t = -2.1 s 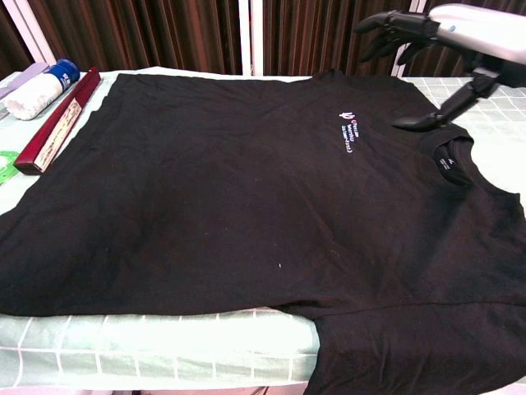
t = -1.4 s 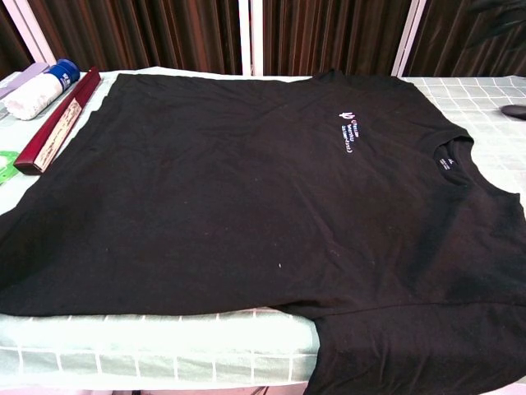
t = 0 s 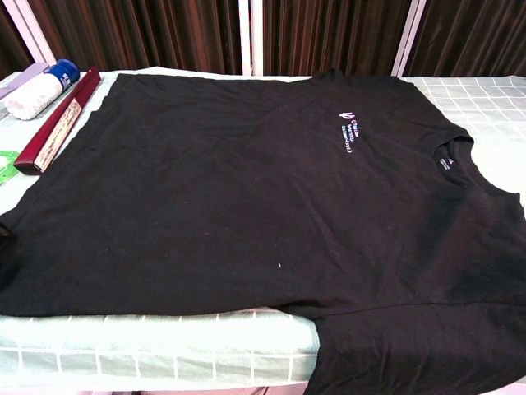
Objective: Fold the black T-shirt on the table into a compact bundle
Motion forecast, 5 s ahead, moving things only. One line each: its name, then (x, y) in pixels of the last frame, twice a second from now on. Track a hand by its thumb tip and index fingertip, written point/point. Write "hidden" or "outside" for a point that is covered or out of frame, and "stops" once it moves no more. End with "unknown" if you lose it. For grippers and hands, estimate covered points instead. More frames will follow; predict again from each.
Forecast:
black T-shirt: (275, 210) (275, 210) (275, 210) (276, 210) (277, 216) (273, 237) (275, 235) (278, 202) (264, 171) (260, 156) (260, 152)
left robot hand: (0, 259)/(13, 235) (0, 259)/(26, 227) (3, 261)/(34, 219) (5, 257)/(31, 217) (0, 247)/(9, 211) outside outside outside (20, 77)/(46, 60) (36, 82)/(54, 68) (47, 84)/(59, 74)
right robot hand: outside outside outside (516, 266)/(498, 241) (524, 251)/(510, 239) outside outside outside (520, 97)/(506, 80) (498, 98)/(482, 77) (480, 101)/(465, 81)

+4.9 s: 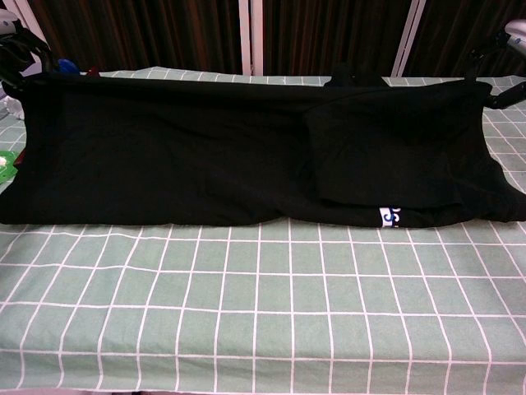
black T-shirt: (260, 152) (264, 154) (276, 160) (276, 161) (276, 161) (276, 161) (277, 161) (278, 161) (277, 163) (274, 177) (266, 216)
left robot hand: (44, 83)/(58, 72) (57, 88)/(66, 70) (67, 91)/(74, 51) (16, 93)/(32, 44) (7, 208)/(35, 137) (50, 214)/(69, 146) (64, 203)/(82, 156) (65, 200)/(84, 158) (56, 202)/(74, 158) (21, 219)/(38, 171) outside
right robot hand: (483, 100)/(468, 81) (469, 105)/(454, 85) (457, 109)/(444, 88) (448, 103)/(448, 18) outside outside outside (505, 228)/(478, 169) (502, 214)/(480, 170) (524, 221)/(518, 191) outside

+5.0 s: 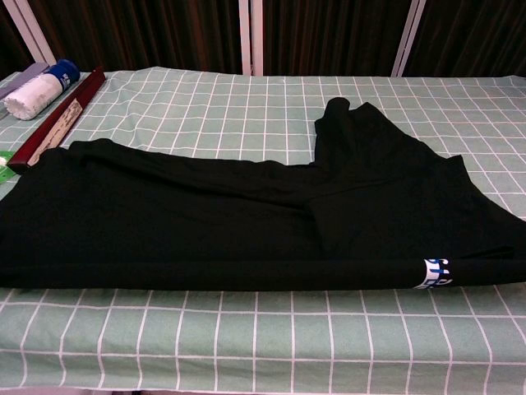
black T-shirt: (266, 216) (268, 235) (265, 236) (265, 236) (265, 236) (265, 236) (264, 236) (259, 240) stops
right robot hand: outside outside (459, 87)/(451, 52) (375, 99)/(355, 75) (356, 113)/(339, 97) (360, 106)/(347, 91) (390, 118)/(367, 92) (449, 175)/(402, 125) (451, 222)/(377, 138) (448, 177)/(402, 152) (449, 170)/(418, 187)

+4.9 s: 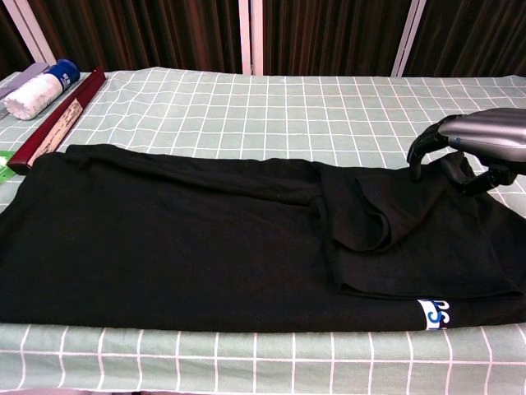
black T-shirt: (258, 243) (258, 243) (258, 243) (258, 243) (258, 243) (258, 243) (258, 243) (258, 243) (258, 243) (248, 239) (224, 230)
left robot hand: outside outside outside outside outside (2, 220)/(39, 150) (7, 216)/(45, 149) (33, 212)/(77, 148) (45, 206)/(84, 160) (16, 177)/(47, 137) (6, 149)/(29, 105)
right robot hand: (444, 163)/(414, 179) (468, 197)/(433, 216) (516, 226)/(468, 200) (519, 174)/(504, 139) outside outside outside outside outside outside outside

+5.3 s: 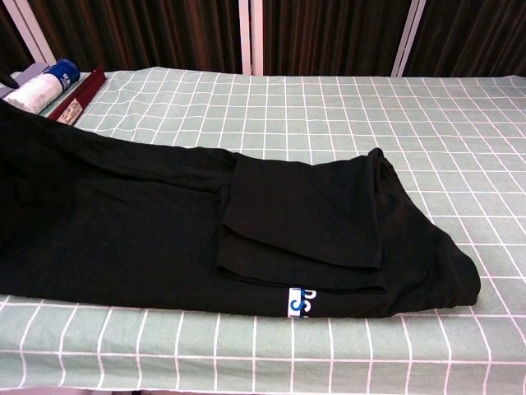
black T-shirt: (210, 225) (224, 229) (249, 230) (250, 231) stops
left robot hand: (0, 132)/(18, 86) (156, 136)/(188, 97) (281, 177)/(298, 148) (278, 230)/(321, 131) (149, 147)/(154, 81) (148, 193)/(159, 158) (174, 232)/(203, 196) (183, 217)/(228, 177) (104, 145)/(128, 111) (131, 164)/(148, 131) (198, 211)/(219, 176)

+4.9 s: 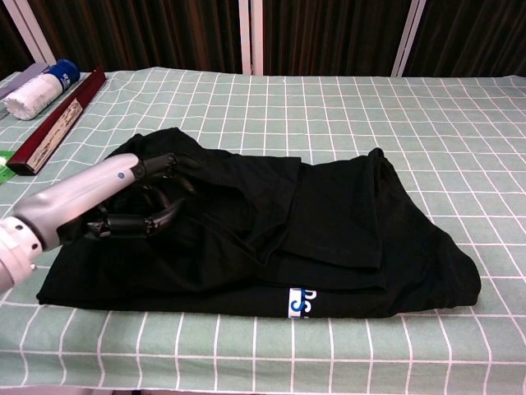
black T-shirt: (254, 231) (254, 231) (254, 231) (254, 231) (270, 229) (312, 231) (312, 231) (312, 231) (312, 228) (324, 231) (317, 230)
left robot hand: (182, 200)/(202, 165) (260, 255)/(285, 216) (62, 86)/(91, 49) outside (0, 169)/(6, 140) (0, 171)/(6, 142) outside outside outside outside outside
right robot hand: outside outside (400, 73)/(344, 91) (218, 161)/(168, 163) (250, 167)/(212, 159) (304, 155)/(268, 135) (280, 129)/(239, 85) (233, 150)/(203, 126) (250, 135)/(229, 114) (325, 151)/(306, 138) (330, 165)/(280, 133)

